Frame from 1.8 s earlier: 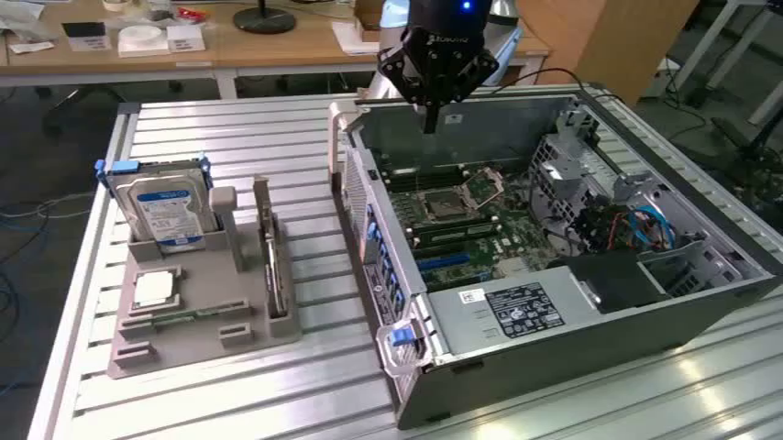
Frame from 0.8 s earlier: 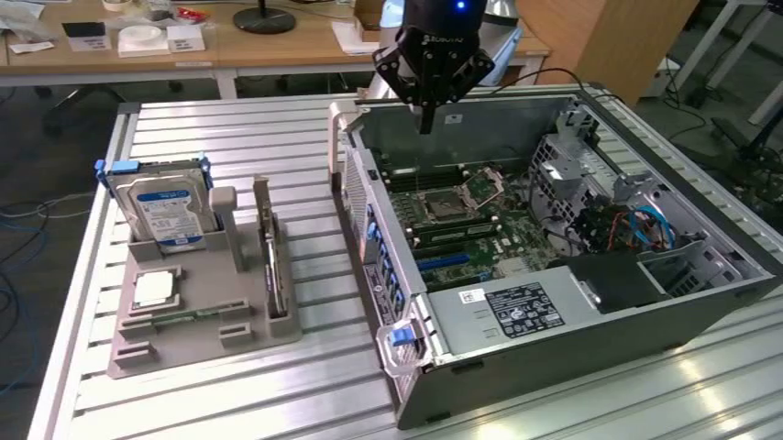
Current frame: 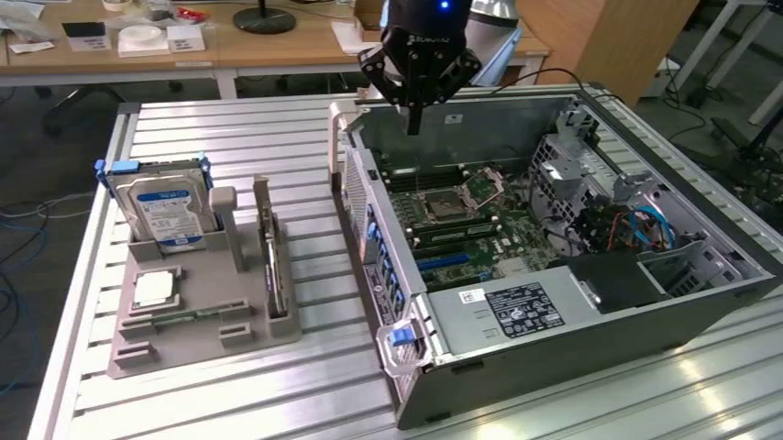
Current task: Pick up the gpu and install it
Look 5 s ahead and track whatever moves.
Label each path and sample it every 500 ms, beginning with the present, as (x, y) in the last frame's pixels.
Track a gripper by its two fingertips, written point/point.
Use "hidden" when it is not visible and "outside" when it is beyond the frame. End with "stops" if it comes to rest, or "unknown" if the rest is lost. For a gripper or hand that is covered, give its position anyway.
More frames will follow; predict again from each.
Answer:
gripper: (410, 130)/(409, 130) (402, 131)/(401, 131) (394, 131)/(393, 131) (387, 132)/(386, 132) (383, 132)/(382, 132) (383, 132)/(382, 132) (382, 132)/(382, 132) (377, 133)/(376, 133) (368, 134)/(367, 134) (358, 134)/(357, 134) (347, 136)/(347, 136)

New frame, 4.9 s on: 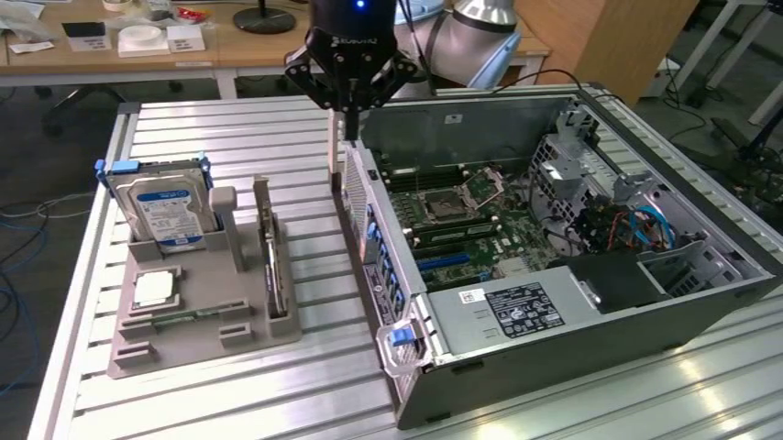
gripper: (349, 136)/(349, 136) (338, 137)/(337, 137) (332, 137)/(331, 137) (329, 137)/(329, 137) (324, 138)/(324, 138) (311, 139)/(310, 139) (298, 140)/(298, 140) (286, 141)/(285, 142) (274, 144)/(274, 145) (263, 148)/(263, 148) (255, 150)/(254, 150)

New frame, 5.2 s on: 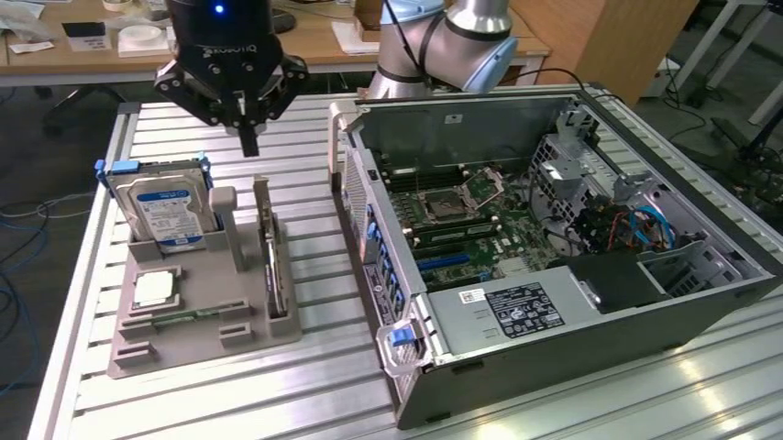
gripper: (250, 151)/(249, 151) (243, 153)/(243, 153) (237, 155)/(236, 155) (237, 155)/(236, 155) (237, 155)/(236, 155) (237, 155)/(236, 155) (249, 154)/(224, 156) (257, 151)/(215, 156) (262, 151)/(207, 157) (265, 157)/(208, 162) (265, 163)/(209, 168)

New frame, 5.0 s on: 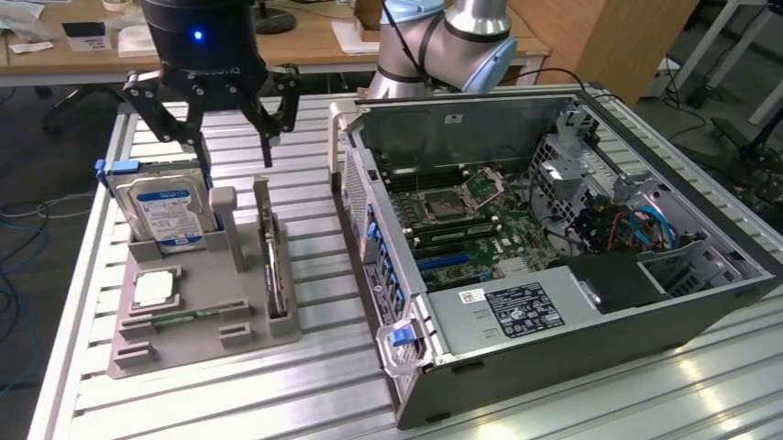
gripper: (265, 163)/(209, 168) (266, 171)/(211, 177) (267, 177)/(212, 183) (268, 184)/(213, 190) (271, 189)/(216, 196) (274, 195)/(220, 202) (276, 201)/(223, 208) (277, 208)/(225, 215) (279, 215)/(227, 223) (281, 220)/(230, 228) (281, 225)/(231, 233)

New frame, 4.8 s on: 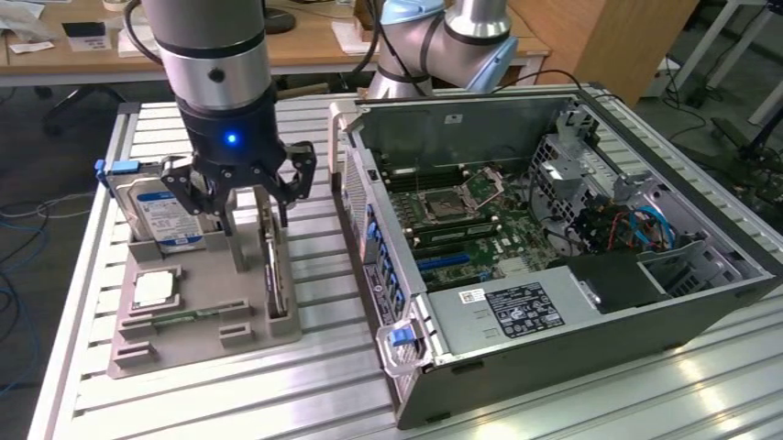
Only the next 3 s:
gripper: (281, 223)/(231, 231) (282, 228)/(232, 236) (283, 233)/(234, 241) (284, 237)/(235, 245) (285, 242)/(237, 250) (286, 247)/(239, 255) (287, 251)/(240, 260)

